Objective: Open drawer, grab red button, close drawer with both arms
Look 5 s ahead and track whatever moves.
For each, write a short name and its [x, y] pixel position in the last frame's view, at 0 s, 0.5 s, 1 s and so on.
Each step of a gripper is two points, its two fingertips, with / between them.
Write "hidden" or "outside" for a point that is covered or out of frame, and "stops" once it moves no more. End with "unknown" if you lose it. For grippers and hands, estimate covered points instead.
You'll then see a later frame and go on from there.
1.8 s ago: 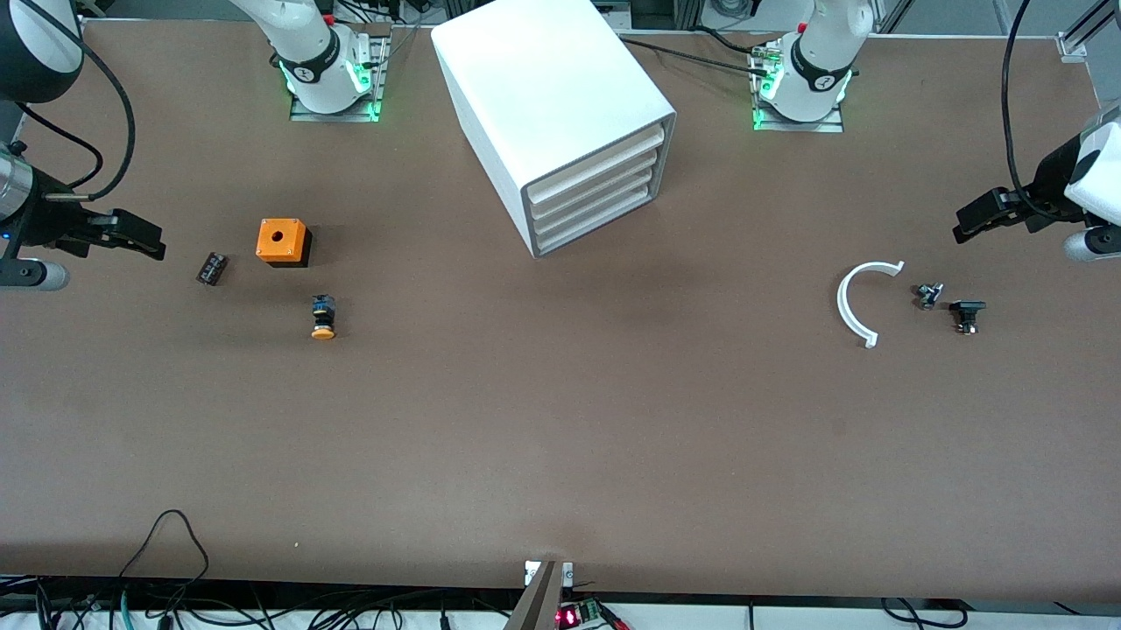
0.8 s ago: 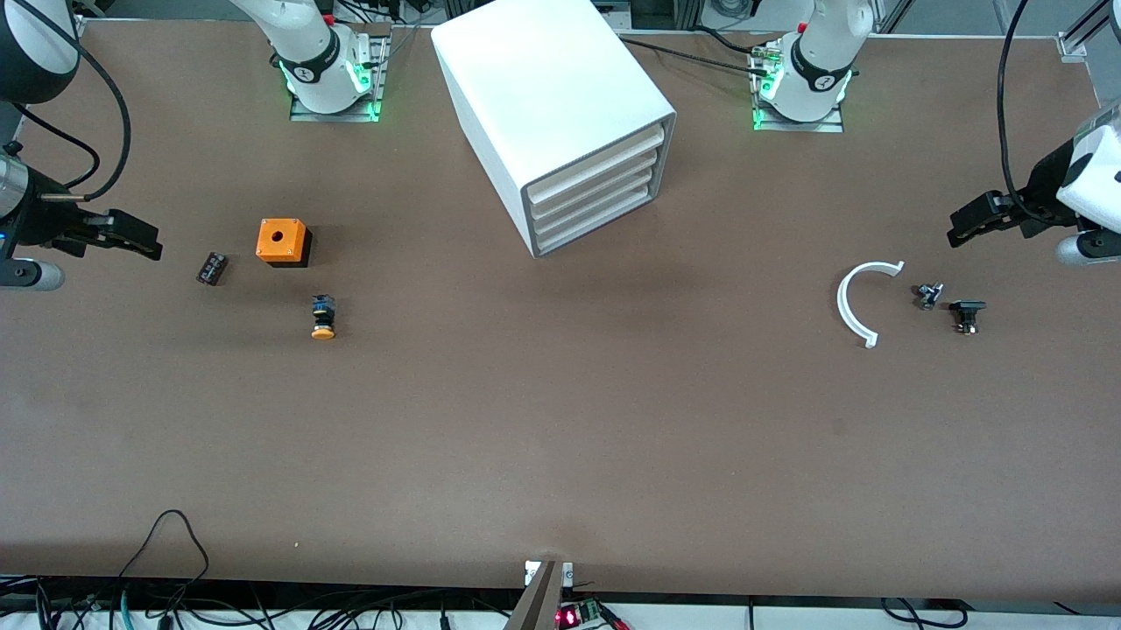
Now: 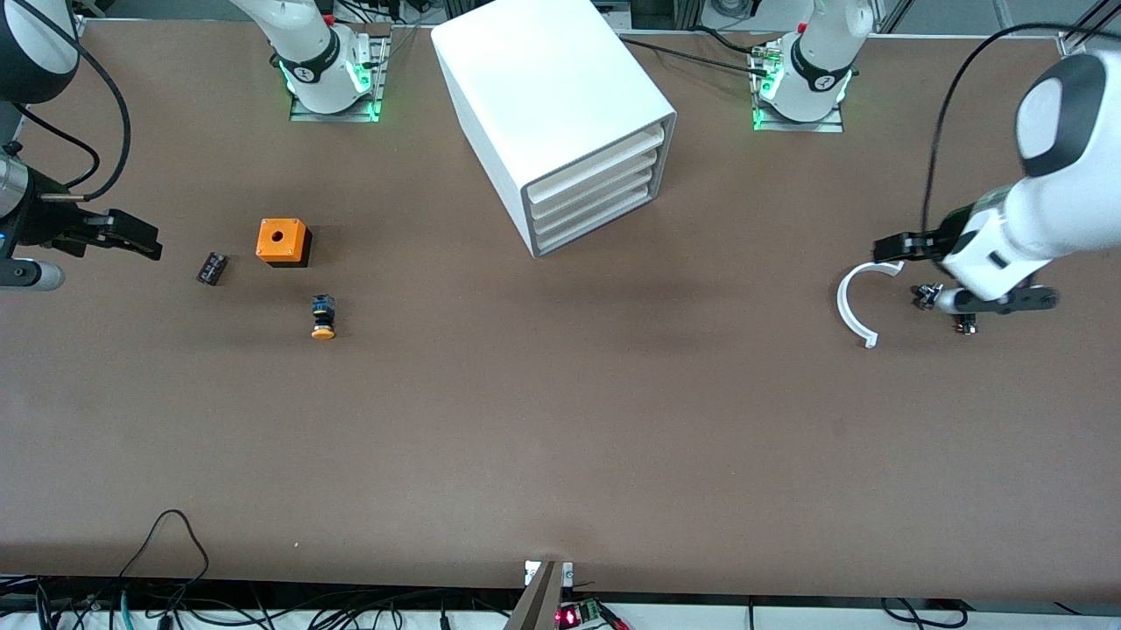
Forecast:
white drawer: [569, 144] [569, 144] [569, 144] [569, 144] [570, 145] [604, 194] [625, 225] stops
robot's left gripper: [875, 257]/[932, 255] [745, 238]/[780, 239] [671, 203]/[694, 213] [616, 171]/[640, 184] [616, 170]/[626, 175] [663, 233]/[668, 235] [685, 266]/[693, 268] [764, 291]/[799, 305] [862, 275]/[914, 294] [959, 218]/[1029, 215] [971, 218]/[1038, 206]
robot's right gripper: [85, 250]/[155, 253] [85, 250]/[155, 253] [85, 250]/[155, 253] [85, 250]/[155, 253] [86, 250]/[155, 253] [86, 250]/[155, 253] [89, 251]/[158, 254] [175, 272]/[240, 266] [324, 270]/[386, 251] [446, 233]/[498, 202] [546, 246]/[576, 198]

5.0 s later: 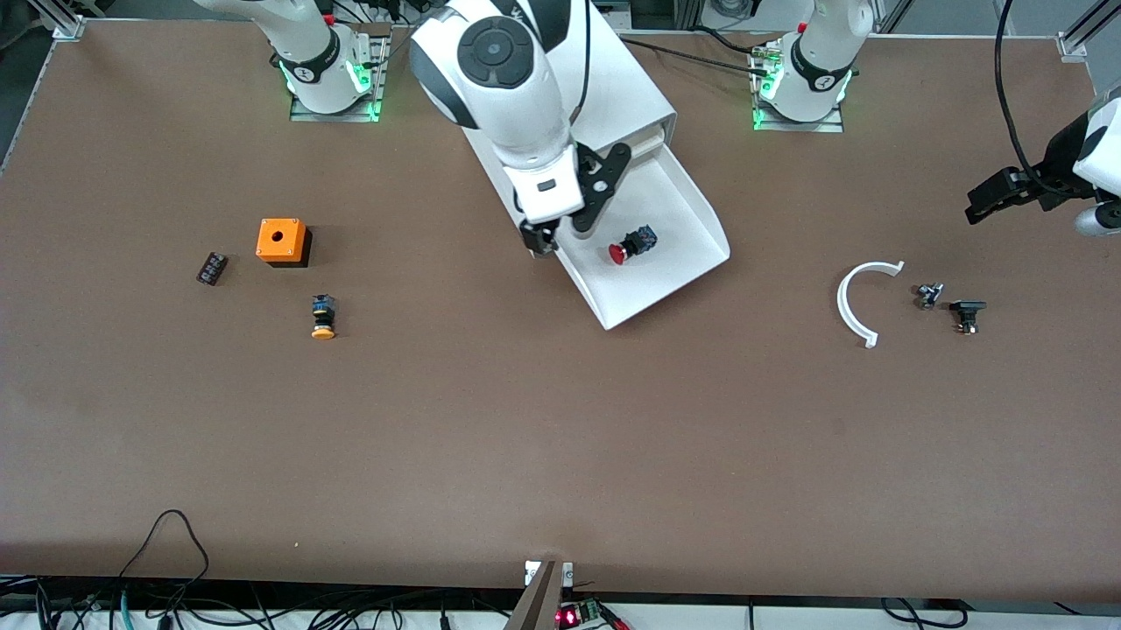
red push button: [632, 245] [632, 245] [632, 245] [632, 245] [632, 244] [632, 241] [635, 236] [635, 242] [587, 286] [539, 330] [481, 337]
robot's left gripper: [971, 218]/[1039, 206] [978, 218]/[1045, 205] [982, 218]/[1048, 205] [982, 219]/[1048, 205] [982, 219]/[1048, 205] [983, 219]/[1050, 205] [984, 219]/[1050, 205] [984, 219]/[1050, 205] [982, 222]/[1048, 208] [872, 291]/[928, 276] [746, 337]/[788, 316]
robot's right gripper: [550, 246]/[580, 198] [599, 256]/[600, 205] [626, 273]/[616, 227] [633, 265]/[621, 222] [632, 266]/[619, 224] [636, 255]/[626, 226] [636, 251]/[630, 233] [653, 246]/[649, 227] [608, 289]/[618, 269] [532, 338]/[552, 323] [430, 360]/[453, 355]

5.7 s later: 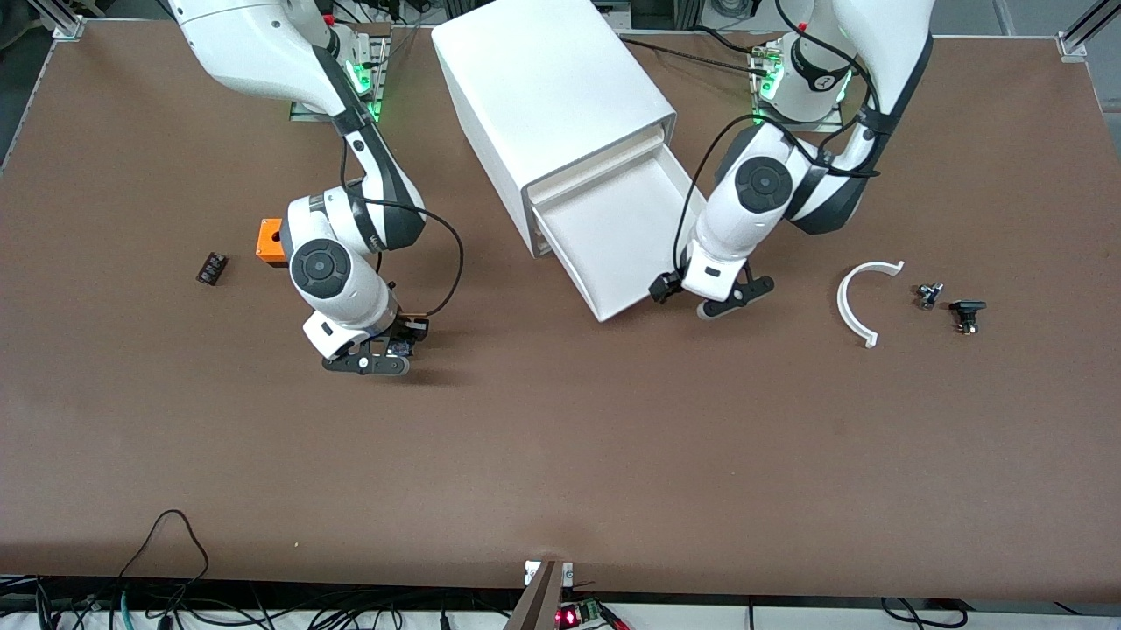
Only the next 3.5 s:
white drawer: [624, 224] [589, 172] [571, 146] stops
red push button: [394, 345] [385, 331] [382, 322] stops
robot's left gripper: [661, 298]/[702, 281] [620, 236]/[665, 227] [611, 212]/[657, 205] [635, 232]/[681, 221] [756, 263]/[808, 238] [936, 236]/[1000, 217] [1008, 218]/[1076, 203] [1001, 218]/[1070, 204]
robot's right gripper: [388, 339]/[409, 341] [375, 331]/[394, 332] [367, 323]/[392, 324] [340, 327]/[391, 333] [279, 326]/[338, 338] [183, 299]/[248, 316] [51, 256]/[125, 264] [71, 231]/[142, 237]

